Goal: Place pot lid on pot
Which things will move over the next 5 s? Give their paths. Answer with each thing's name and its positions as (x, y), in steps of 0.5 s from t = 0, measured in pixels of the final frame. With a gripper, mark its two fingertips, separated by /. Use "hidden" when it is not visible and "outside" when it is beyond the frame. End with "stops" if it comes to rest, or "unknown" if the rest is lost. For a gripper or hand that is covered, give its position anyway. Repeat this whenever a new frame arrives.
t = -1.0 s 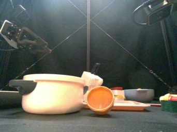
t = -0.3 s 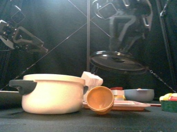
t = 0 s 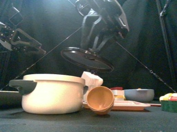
glass pot lid: (87, 60) (65, 62) (56, 65) (58, 67) (59, 70) (57, 73) (55, 71) (53, 65) (51, 64) (51, 71) (50, 74)
white pot with gray handles: (52, 93) (52, 93) (52, 93) (53, 93) (54, 93) (49, 93) (46, 93) stops
robot's right gripper: (84, 45)/(95, 53) (63, 47)/(77, 55) (56, 50)/(71, 58) (57, 51)/(72, 59) (58, 55)/(72, 62) (55, 58)/(70, 65) (54, 54)/(69, 61) (49, 52)/(65, 59) (47, 49)/(63, 55) (47, 56)/(63, 61) (46, 58)/(62, 63)

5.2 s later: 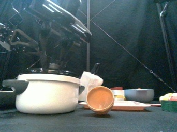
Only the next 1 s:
robot's right gripper: (46, 59)/(62, 64) (45, 60)/(62, 65) (41, 60)/(64, 66)

